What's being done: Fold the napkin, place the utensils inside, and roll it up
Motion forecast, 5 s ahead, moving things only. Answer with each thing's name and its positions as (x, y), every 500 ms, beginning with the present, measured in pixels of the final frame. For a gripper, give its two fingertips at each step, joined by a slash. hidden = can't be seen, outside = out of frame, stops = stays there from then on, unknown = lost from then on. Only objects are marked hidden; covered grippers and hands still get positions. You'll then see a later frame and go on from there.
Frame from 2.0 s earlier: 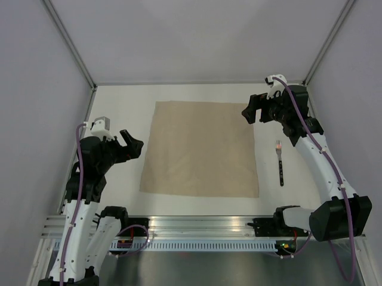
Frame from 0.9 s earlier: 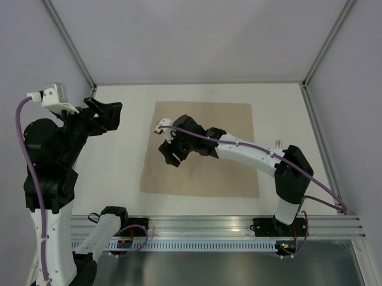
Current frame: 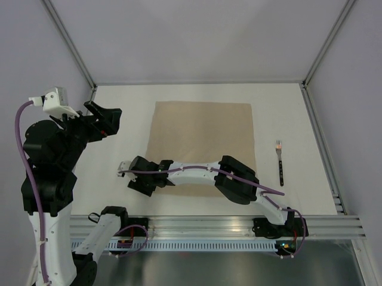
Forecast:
beige cloth napkin: (201, 150) (199, 151) (195, 155) (196, 154) (200, 150) (204, 147) (207, 145) (209, 143) (211, 142) stops
robot's left gripper: (98, 114)/(119, 109) (98, 117)/(119, 111) (97, 118)/(118, 113) (98, 119)/(119, 113) (100, 120)/(121, 115) (103, 120)/(124, 114) (105, 121)/(126, 115) stops
robot's right gripper: (143, 192)/(146, 183) (143, 188)/(145, 184) (139, 195)/(139, 193) (141, 183)/(142, 182) (150, 150)/(150, 150) (180, 131)/(180, 131) (197, 121)/(197, 121) (208, 115)/(208, 115) (216, 112)/(216, 112) (221, 109)/(221, 109) (223, 105)/(223, 105)

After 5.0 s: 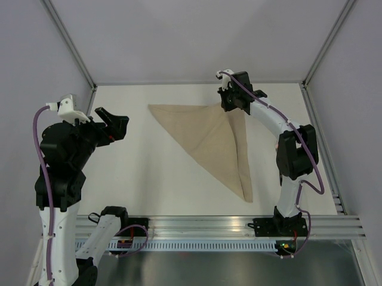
robot's left gripper: (106, 122)/(127, 116) (106, 122)/(127, 116) (107, 122)/(127, 117) (107, 122)/(128, 117) (108, 122)/(128, 117) (108, 123)/(128, 117) (109, 124)/(129, 118) (115, 129)/(134, 122) (137, 132)/(151, 126) (153, 131)/(164, 126) (153, 133)/(164, 127)
robot's right gripper: (223, 105)/(223, 105) (227, 104)/(227, 104) (231, 101)/(231, 101) (233, 101)/(233, 101) (236, 101)/(236, 101) (236, 100)/(236, 100) (238, 102)/(238, 102) (232, 103)/(244, 99) (240, 118)/(242, 118) (264, 142)/(269, 140) (277, 159)/(287, 156)

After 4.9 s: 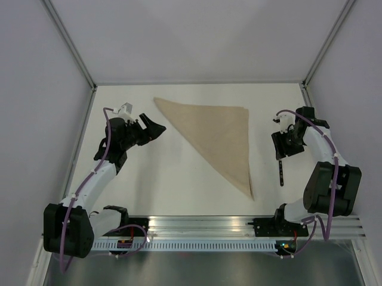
fork with black handle: (280, 163) (280, 163) (280, 163) (276, 143) (222, 130) (201, 134) (199, 137) (198, 140) stops
robot's left gripper: (153, 133)/(164, 128) (153, 133)/(164, 128) (153, 134)/(164, 129) (149, 130)/(161, 124) (144, 124)/(157, 118) (141, 125)/(155, 119) stops
robot's right gripper: (277, 158)/(287, 155) (277, 166)/(283, 164) (280, 166)/(281, 166) (278, 150)/(279, 150) (226, 133)/(226, 133) (203, 137)/(204, 137) (200, 142)/(200, 142) (199, 144)/(199, 143) (199, 144)/(199, 144) (199, 144)/(200, 144) (197, 142)/(201, 139)

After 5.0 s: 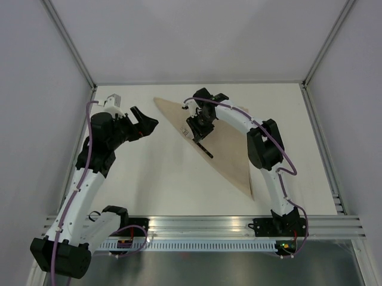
beige cloth napkin: (215, 138) (215, 138) (215, 138) (215, 138) (215, 138) (215, 138) (215, 138) (213, 133) (211, 130) stops
robot's left gripper: (141, 126)/(157, 121) (189, 146)/(206, 156) (226, 175)/(236, 194) (242, 185)/(248, 205) (247, 189)/(252, 204) (248, 192)/(250, 199) (250, 195)/(250, 195) (236, 153)/(236, 153) (204, 136)/(204, 136) (191, 134)/(191, 134) (188, 130)/(188, 130)
robot's right gripper: (197, 141)/(201, 138) (244, 105)/(250, 105) (251, 113)/(256, 113) stops

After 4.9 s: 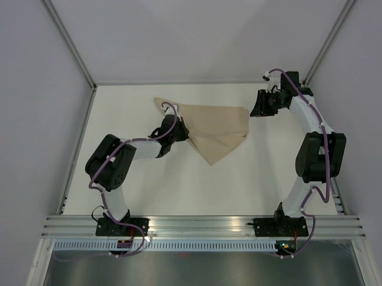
beige cloth napkin: (209, 128) (208, 128) (208, 127) (208, 127) (208, 127) (208, 127) (208, 127) (205, 127) (200, 126) (201, 126) (204, 128)
robot's left gripper: (188, 131)/(188, 131) (186, 128)/(186, 128) (185, 128)/(185, 128) (183, 128)/(183, 128) (168, 118)/(177, 114) (149, 96)/(157, 91) (155, 106)/(161, 101) (158, 107)/(158, 107) (144, 107)/(144, 107) (187, 114)/(187, 114) (196, 134)/(196, 134)
robot's right gripper: (251, 115)/(256, 115) (251, 115)/(256, 115) (251, 115)/(256, 115) (251, 115)/(256, 115) (251, 115)/(256, 115) (251, 115)/(255, 115) (251, 115)/(255, 115) (251, 115)/(255, 115) (245, 117)/(249, 116) (240, 118)/(244, 118) (238, 119)/(242, 118)

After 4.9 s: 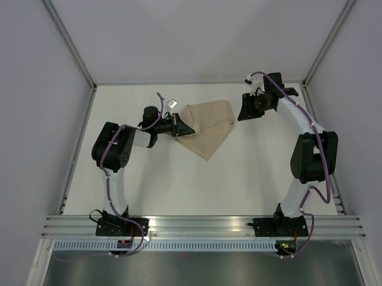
robot's left gripper: (195, 132)/(195, 132) (199, 144)/(199, 144) (198, 146)/(201, 148) (202, 142)/(205, 144) (173, 110)/(174, 110) (171, 125)/(171, 125) (175, 133)/(175, 133) (181, 142)/(181, 142) (169, 135)/(174, 134) (164, 127)/(170, 126) (159, 123)/(165, 123)
robot's right gripper: (239, 119)/(242, 118) (237, 120)/(240, 120) (235, 122)/(238, 121) (233, 125)/(236, 124) (233, 140)/(235, 139) (229, 138)/(232, 138) (226, 129)/(228, 128) (225, 126)/(227, 125) (232, 129)/(239, 127) (234, 128)/(240, 119) (218, 154)/(219, 141)

